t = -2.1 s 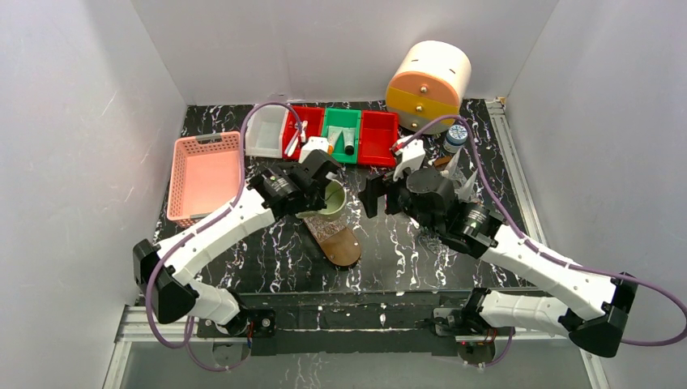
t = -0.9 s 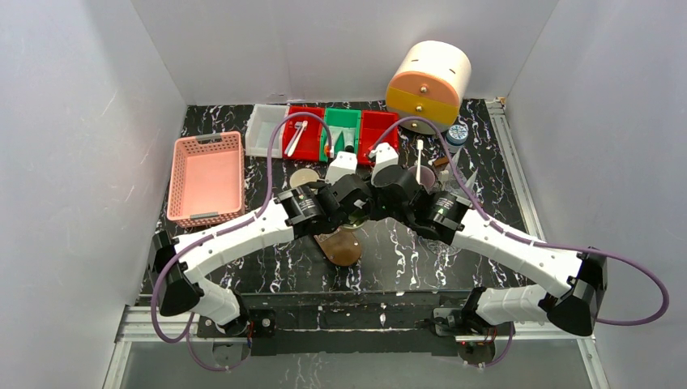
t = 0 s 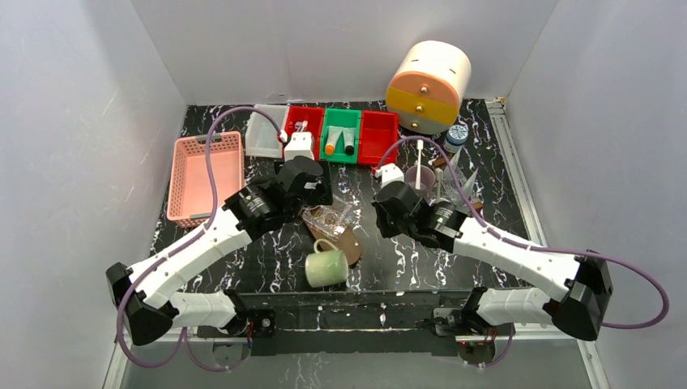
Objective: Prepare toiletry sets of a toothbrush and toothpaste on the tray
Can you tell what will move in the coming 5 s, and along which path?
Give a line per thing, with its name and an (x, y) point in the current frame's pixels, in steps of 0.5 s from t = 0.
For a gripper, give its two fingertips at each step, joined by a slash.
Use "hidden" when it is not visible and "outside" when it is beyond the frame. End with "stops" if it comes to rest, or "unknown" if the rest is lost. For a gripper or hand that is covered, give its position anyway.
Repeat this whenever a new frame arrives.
green mug: (326, 267) (320, 288) (319, 293) (319, 293) (322, 292) (330, 289) (333, 279) (333, 270) (332, 267) stops
robot's left gripper: (303, 187)/(328, 187) (276, 225)/(303, 223) (282, 261)/(306, 258) (298, 266)/(316, 267) (312, 274)/(319, 275) (318, 275)/(321, 274) (315, 267)/(318, 265) stops
robot's right gripper: (377, 223)/(379, 222) (369, 236)/(379, 231) (364, 239)/(376, 231) (361, 238)/(374, 229) (361, 240)/(374, 230) (360, 241)/(373, 230) (357, 244)/(371, 230) (354, 269)/(368, 247) (338, 280)/(354, 257) (338, 274)/(354, 259) (347, 256)/(347, 256)

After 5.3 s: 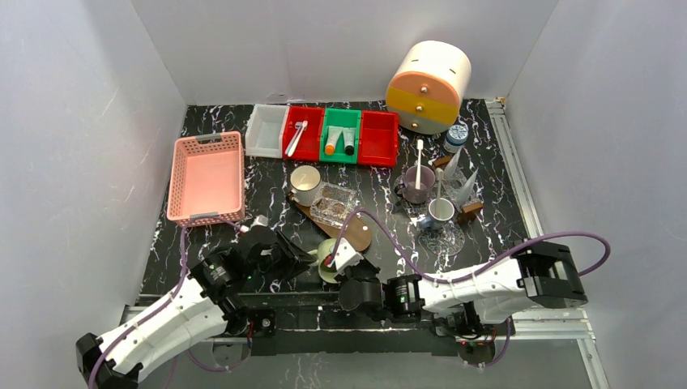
green mug: (332, 261) (347, 272) (367, 259) (383, 248) stops
robot's left gripper: (309, 263)/(314, 257) (295, 242)/(311, 229) (298, 236)/(320, 225) (313, 206)/(347, 205) (315, 205)/(348, 211) (316, 207)/(348, 216) (308, 206)/(341, 214) (303, 207)/(336, 214) (308, 206)/(342, 213) (307, 210)/(340, 218) (301, 209)/(333, 217)
robot's right gripper: (347, 255)/(347, 255) (358, 269)/(358, 269) (381, 245)/(381, 245) (395, 234)/(395, 234) stops

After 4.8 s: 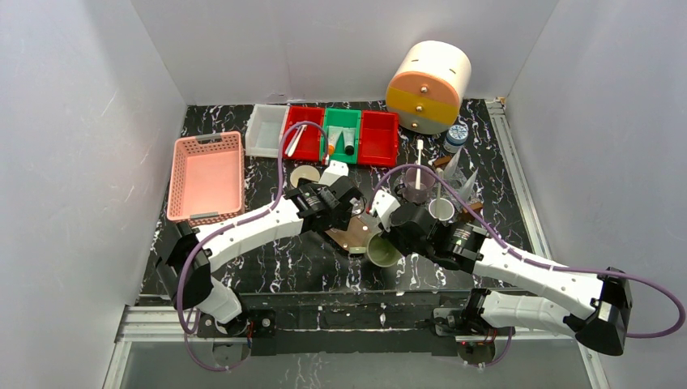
green mug: (382, 249) (378, 246) (371, 238) (364, 231) (361, 231) (358, 230) stops
robot's left gripper: (302, 209)/(335, 217) (300, 209)/(334, 217) (280, 193)/(314, 195) (248, 190)/(284, 189) (236, 187)/(272, 185) (236, 189)/(272, 186) (235, 190)/(271, 187) stops
robot's right gripper: (392, 234)/(392, 234) (388, 234)/(388, 234) (378, 222)/(378, 222) (366, 211)/(366, 211) (365, 214)/(365, 214) (358, 213)/(359, 206) (356, 205)/(367, 190) (364, 216)/(376, 211) (370, 218)/(371, 217) stops

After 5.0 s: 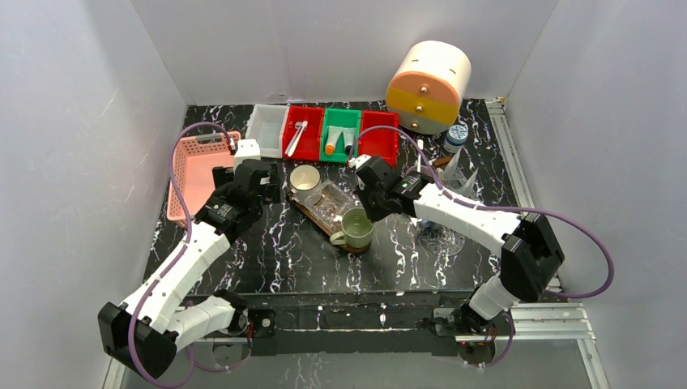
robot's right gripper: (369, 215)/(369, 215) (361, 210)/(368, 206) (358, 181)/(368, 178) (347, 154)/(358, 152) (344, 145)/(354, 140) (342, 151)/(351, 143) (345, 149)/(351, 143) (346, 150)/(352, 145) (346, 153)/(353, 148) stops

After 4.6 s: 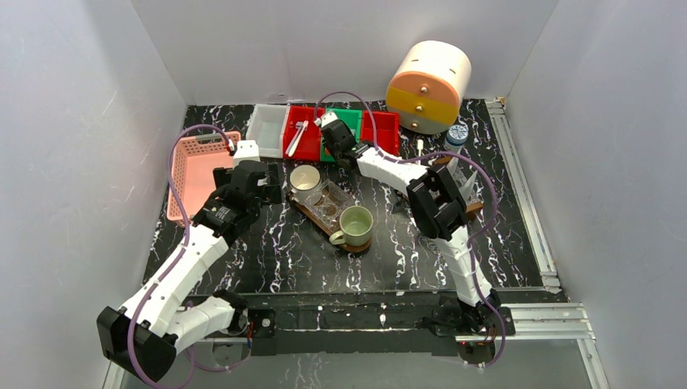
toothpaste tube with black cap: hidden hidden hidden hidden hidden (371, 188) (377, 210) (377, 210) (377, 210) (377, 208) (376, 202)
robot's left gripper: (234, 191)/(269, 187) (234, 191)/(269, 187) (244, 184)/(278, 178) (272, 169)/(302, 156) (297, 161)/(320, 141) (303, 141)/(326, 126) (286, 143)/(315, 138) (271, 153)/(303, 157) (267, 160)/(300, 166) stops
robot's right gripper: (345, 156)/(353, 151) (346, 155)/(352, 151) (348, 147)/(355, 143) (354, 143)/(361, 139) (356, 136)/(363, 132) (363, 119)/(363, 119) (371, 163)/(377, 160) (375, 189)/(384, 179) (373, 209)/(379, 193) (374, 213)/(379, 198) (374, 205)/(376, 199)

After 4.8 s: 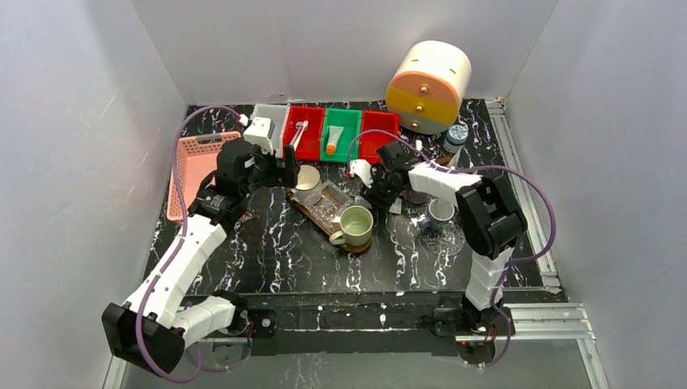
toothpaste tube with black cap: (377, 203) (374, 200) (364, 171) (363, 158) (349, 163) (342, 168) (340, 167) (334, 164) (331, 155) (329, 148) (330, 150)
robot's left gripper: (267, 161)/(299, 166) (267, 161)/(299, 166) (271, 164)/(302, 164) (296, 164)/(322, 157) (317, 153)/(336, 142) (329, 151)/(341, 143) (330, 159)/(335, 154) (318, 158)/(320, 153) (309, 149)/(309, 145) stops
robot's right gripper: (374, 209)/(378, 198) (372, 201)/(373, 198) (367, 175)/(369, 171) (364, 162)/(366, 158) (348, 166)/(351, 162) (341, 167)/(343, 163) (337, 168)/(344, 156) (345, 165)/(368, 149) (351, 152)/(367, 149) (342, 150)/(348, 148) (343, 145)/(345, 143)

